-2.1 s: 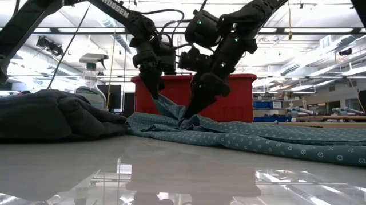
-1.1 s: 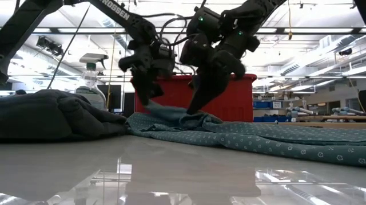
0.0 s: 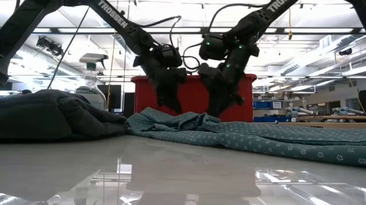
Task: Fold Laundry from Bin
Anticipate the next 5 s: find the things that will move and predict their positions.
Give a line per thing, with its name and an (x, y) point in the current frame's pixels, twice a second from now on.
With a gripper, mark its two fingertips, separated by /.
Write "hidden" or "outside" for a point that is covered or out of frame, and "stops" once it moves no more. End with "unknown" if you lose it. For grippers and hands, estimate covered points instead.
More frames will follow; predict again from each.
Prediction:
teal patterned button shirt: (246, 136) (246, 136) (246, 136) (247, 136) (249, 136) (250, 136) (260, 144) (267, 150) (270, 150) (274, 150) (279, 150)
robot's left gripper: (181, 113)/(181, 112) (188, 128)/(189, 127) (185, 130)/(185, 130) (192, 108)/(192, 108) (225, 70)/(226, 70) (280, 71)/(294, 58) (258, 153)/(274, 147) (211, 92)/(221, 76) (175, 112)/(182, 109) (168, 118)/(174, 116) (196, 123)/(201, 119)
robot's right gripper: (210, 115)/(214, 118) (240, 103)/(243, 108) (299, 136)/(304, 140) (291, 105)/(296, 112) outside/(360, 97) outside outside (361, 99)/(354, 113) (227, 112)/(230, 118) (209, 131)/(211, 133) (235, 133)/(237, 134)

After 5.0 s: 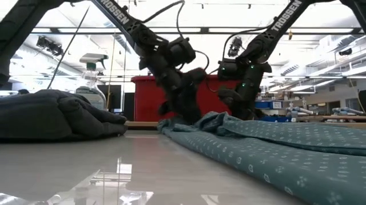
teal patterned button shirt: (279, 150) (285, 148) (287, 145) (287, 145) (287, 145) (288, 146) (291, 148) (297, 151) (303, 153) (308, 151) (308, 147)
robot's left gripper: (196, 123)/(201, 119) (201, 116)/(206, 113) (222, 89)/(226, 84) (232, 67)/(233, 58) (250, 57)/(250, 44) (292, 18)/outside (316, 95)/(303, 112) (321, 160)/outside (320, 190)/(320, 192) (290, 139)/(281, 156) (321, 89)/(314, 104)
robot's right gripper: (235, 133)/(237, 134) (246, 132)/(247, 133) (239, 102)/(240, 103) (288, 76)/(289, 78) outside outside outside outside outside outside outside

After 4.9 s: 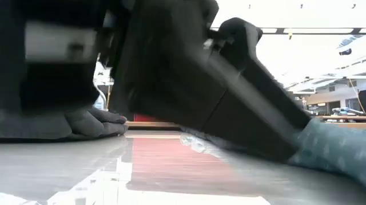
teal patterned button shirt: (308, 147) (309, 148) (290, 112) (273, 82) (247, 91) (222, 100) (209, 102) (214, 99) (259, 88) (254, 112) (251, 118)
robot's left gripper: (299, 117)/(282, 142) outside/(353, 177) outside outside (229, 21)/(229, 21) (193, 51)/(193, 51) (173, 76)/(171, 74) (165, 63)/(164, 63) outside (205, 84)/(205, 84) (188, 107)/(191, 105)
robot's right gripper: outside outside outside outside outside outside outside outside outside (300, 88)/(300, 88) (248, 103)/(255, 113)

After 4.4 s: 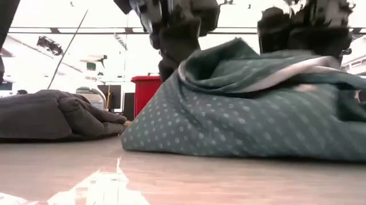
teal patterned button shirt: (254, 111) (251, 117) (248, 122) (245, 128) (245, 129) (245, 129) (245, 129) (245, 129) (245, 130) (237, 131) (232, 132)
robot's left gripper: (207, 78)/(207, 78) (196, 102)/(198, 100) (168, 108)/(175, 105) (182, 87)/(181, 80) (191, 104)/(192, 98) (198, 77)/(200, 69) (197, 110)/(198, 103) (183, 114)/(187, 110) (164, 121)/(164, 115) (126, 148)/(130, 140) (133, 132)/(140, 124)
robot's right gripper: (310, 86)/(310, 86) (251, 101)/(254, 109) (245, 82)/(255, 97) (271, 55)/(273, 76) (237, 99)/(243, 111) (216, 91)/(222, 101) (218, 92)/(225, 103) (233, 99)/(241, 110) (260, 79)/(270, 93) (324, 110)/(333, 129) (265, 108)/(261, 114)

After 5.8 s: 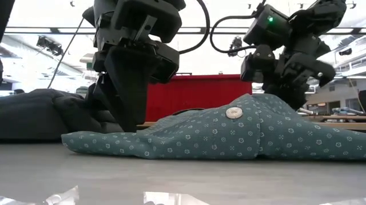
teal patterned button shirt: (232, 132) (237, 129) (252, 127) (256, 131) (257, 132) (258, 132) (259, 129) (264, 119) (264, 118) (260, 130) (260, 130)
robot's left gripper: (131, 133)/(138, 124) (119, 134)/(126, 125) (114, 135)/(122, 127) (113, 137)/(122, 128) (114, 137)/(124, 129) (114, 137)/(124, 129) (114, 137)/(123, 129) (107, 136)/(116, 127) (108, 136)/(118, 128) (121, 133)/(132, 126) (168, 107)/(177, 101)
robot's right gripper: (267, 133)/(266, 134) (273, 81)/(273, 81) (248, 96)/(248, 96) (268, 120)/(270, 122) (253, 108)/(246, 110) (256, 129)/(252, 129) (253, 96)/(253, 96) (251, 48)/(251, 48) (250, 65)/(250, 65) (237, 114)/(237, 117) (248, 83)/(253, 92)

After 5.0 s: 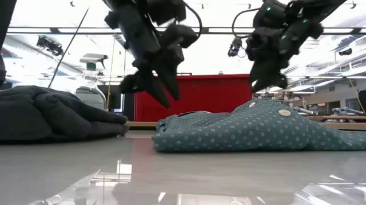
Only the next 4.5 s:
teal patterned button shirt: (260, 130) (260, 130) (260, 130) (240, 130) (242, 131) (251, 132) (254, 132) stops
robot's left gripper: (168, 107)/(177, 101) (179, 122)/(189, 115) (179, 121)/(180, 121) (161, 115)/(163, 114) (174, 99)/(182, 91) (230, 104)/(238, 95) (250, 111)/(257, 104) (255, 117)/(259, 114) (254, 117)/(255, 116) (255, 133)/(263, 128)
robot's right gripper: (248, 83)/(253, 92) (276, 79)/(284, 91) (296, 94)/(300, 103) (314, 111)/(318, 120) (318, 143)/(324, 150) outside (350, 115)/(360, 125) (341, 111)/(352, 120) (342, 111)/(353, 120) (347, 110)/(358, 120)

